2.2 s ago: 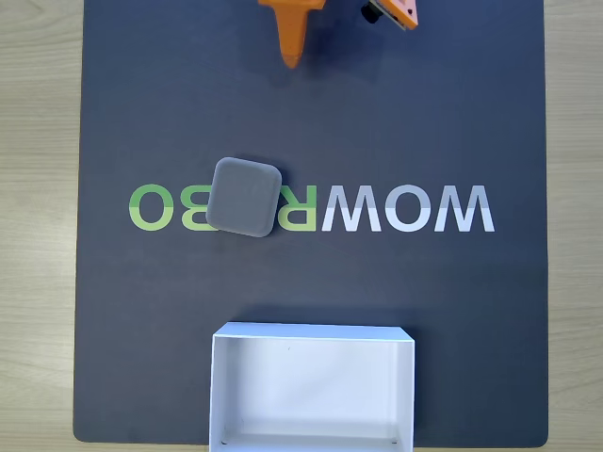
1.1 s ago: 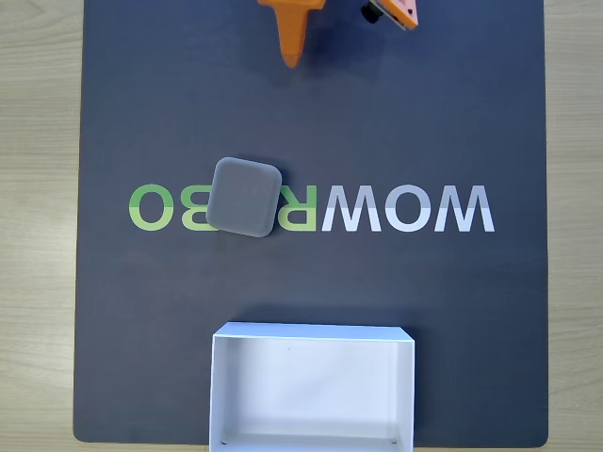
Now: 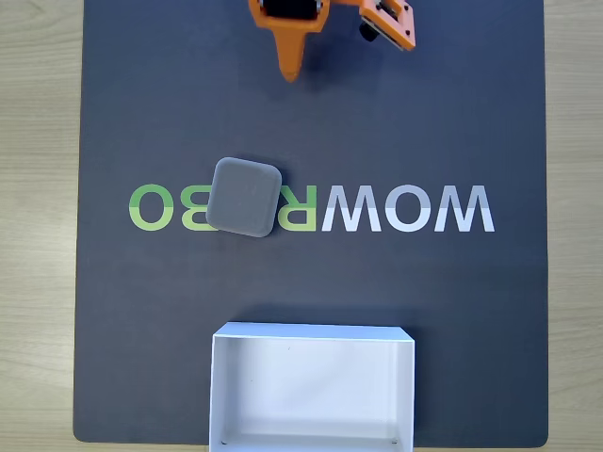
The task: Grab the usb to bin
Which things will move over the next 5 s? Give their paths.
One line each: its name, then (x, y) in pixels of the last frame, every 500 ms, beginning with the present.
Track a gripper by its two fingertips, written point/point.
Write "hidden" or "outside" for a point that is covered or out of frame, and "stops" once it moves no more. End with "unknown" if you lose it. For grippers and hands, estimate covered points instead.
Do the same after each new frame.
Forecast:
gray rounded square case: (244, 197) (244, 197) (244, 197) (244, 197) (244, 197) (244, 197) (244, 197) (244, 197) (244, 196) (240, 202) (231, 216)
gripper: (292, 76)/(292, 78) (285, 122)/(284, 126) (227, 107)/(225, 113) (190, 111)/(180, 190) (220, 126)/(212, 209) (240, 133)/(232, 236) (241, 163)/(235, 261) (254, 165)/(251, 259) (251, 174)/(248, 255) (249, 180)/(247, 233) (243, 198)/(239, 259)

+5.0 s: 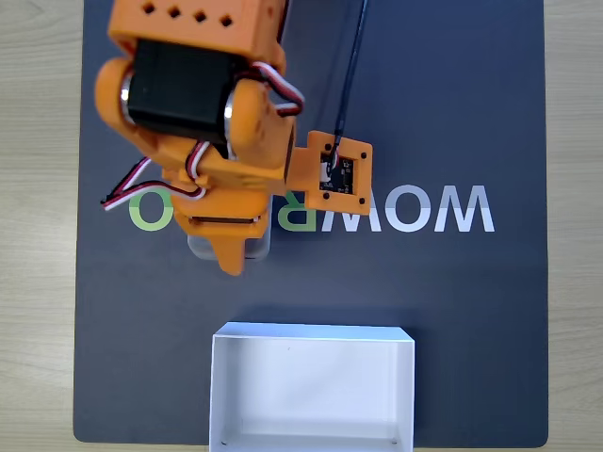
gray rounded square case: (231, 216) (228, 219) (281, 166) (300, 307) (303, 405) (290, 403) (285, 395) (285, 388) stops
gripper: (243, 198)/(239, 259) (257, 215)/(258, 296) (283, 112)/(295, 172) (307, 284)/(314, 365) (323, 400)/outside (303, 408)/outside (319, 363)/outside (336, 374)/outside (315, 173)/(315, 177) (322, 75)/(322, 76) (318, 71)/(318, 72)

